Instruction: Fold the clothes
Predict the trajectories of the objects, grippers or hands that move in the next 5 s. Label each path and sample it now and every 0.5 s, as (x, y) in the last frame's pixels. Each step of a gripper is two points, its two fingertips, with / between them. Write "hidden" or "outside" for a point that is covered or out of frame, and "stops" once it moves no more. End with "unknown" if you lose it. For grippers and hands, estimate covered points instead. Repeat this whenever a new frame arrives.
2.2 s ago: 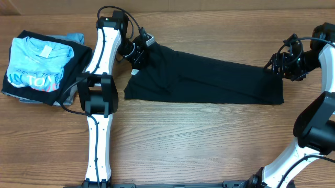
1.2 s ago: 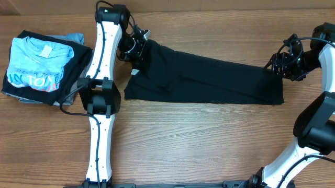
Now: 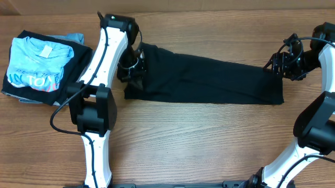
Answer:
robot's left gripper: (142, 87)/(142, 87) (139, 96)/(139, 96) (136, 96)/(141, 95) (140, 58)/(154, 57) (148, 57)/(152, 58) (145, 60)/(149, 61) (146, 53)/(149, 54) (140, 53)/(152, 55) (111, 30)/(135, 29) stops
robot's right gripper: (263, 71)/(278, 75) (263, 70)/(277, 75) (260, 68)/(274, 72) (219, 66)/(229, 67) (177, 76)/(183, 75) (177, 77)/(184, 77) (168, 83)/(176, 85) (173, 89)/(182, 86) (173, 80)/(180, 73) (164, 90)/(168, 80) (161, 95)/(164, 83)

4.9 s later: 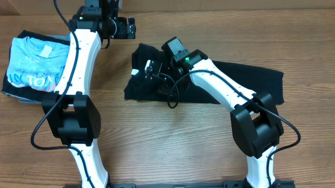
robot's left gripper: (111, 30)/(135, 29) (111, 30)/(135, 29) (111, 30)/(135, 29) (111, 30)/(135, 29) (111, 30)/(135, 29) (111, 30)/(135, 29) (111, 30)/(135, 29) (111, 30)/(135, 29) (111, 30)/(135, 29) (111, 30)/(135, 29) (114, 42)/(138, 41)
robot's right gripper: (160, 93)/(163, 81) (159, 91)/(161, 83) (160, 86)/(160, 85) (166, 75)/(166, 75) (164, 73)/(164, 73) (166, 73)/(166, 73) (163, 81)/(163, 80) (160, 84)/(160, 84) (162, 88)/(162, 87) (160, 89)/(160, 89) (159, 89)/(159, 89)

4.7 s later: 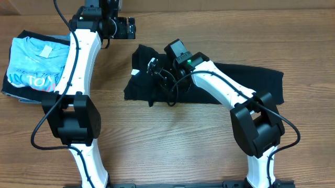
robot's left gripper: (111, 30)/(135, 29) (124, 62)/(136, 61) (142, 100)/(147, 101) (138, 90)/(152, 92) (136, 86)/(151, 89) (147, 98)/(158, 105) (151, 86)/(151, 86) (149, 71)/(151, 72) (152, 66)/(153, 67) (143, 65)/(145, 67) (146, 56)/(150, 58)
robot's right gripper: (160, 89)/(160, 89) (160, 88)/(160, 88) (161, 88)/(161, 88) (160, 85)/(160, 85) (170, 75)/(181, 69) (214, 66)/(227, 67) (225, 74)/(227, 75) (236, 76)/(240, 77) (208, 85)/(212, 83) (193, 82)/(198, 80) (176, 87)/(179, 85)

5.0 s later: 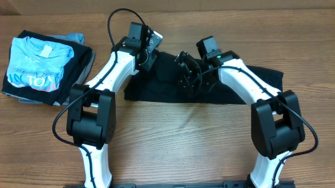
robot's left gripper: (146, 56)/(150, 58) (127, 38)/(135, 39) (128, 41)/(135, 41) (128, 46)/(135, 46) (126, 48)/(135, 49) (126, 48)/(135, 49) (126, 49)/(135, 49) (126, 50)/(135, 50) (123, 51)/(135, 52) (121, 48)/(135, 49) (121, 48)/(135, 49)
robot's right gripper: (176, 87)/(179, 85) (162, 93)/(165, 91) (158, 88)/(161, 86) (160, 71)/(164, 69) (161, 84)/(164, 81) (165, 85)/(168, 83) (164, 86)/(167, 83) (162, 68)/(168, 65) (173, 72)/(179, 67) (160, 75)/(164, 71) (159, 80)/(164, 75)

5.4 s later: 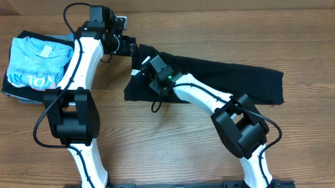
robot's left gripper: (119, 48)/(137, 49) (119, 48)/(138, 49) (119, 48)/(138, 49) (119, 49)/(138, 49) (133, 51)/(133, 51) (149, 60)/(149, 60) (150, 61)/(150, 61) (149, 60)/(149, 60) (139, 32)/(144, 32) (113, 32)/(133, 31) (102, 33)/(124, 30)
robot's right gripper: (159, 82)/(164, 77) (164, 77)/(164, 77) (166, 68)/(166, 68) (175, 59)/(181, 54) (182, 53)/(184, 53) (175, 68)/(175, 68) (173, 70)/(173, 70) (188, 59)/(189, 59) (202, 63)/(207, 60) (172, 76)/(178, 68) (156, 78)/(162, 65)

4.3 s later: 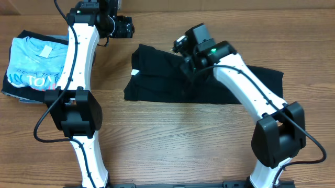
robot's left gripper: (115, 31)/(134, 30) (109, 32)/(130, 31) (100, 34)/(122, 31) stops
robot's right gripper: (184, 71)/(189, 67) (159, 79)/(165, 68) (151, 82)/(156, 69) (150, 77)/(153, 67) (150, 79)/(152, 70) (148, 75)/(150, 68) (151, 73)/(154, 63) (150, 70)/(153, 64) (150, 68)/(150, 68) (150, 71)/(150, 71) (145, 80)/(145, 79)

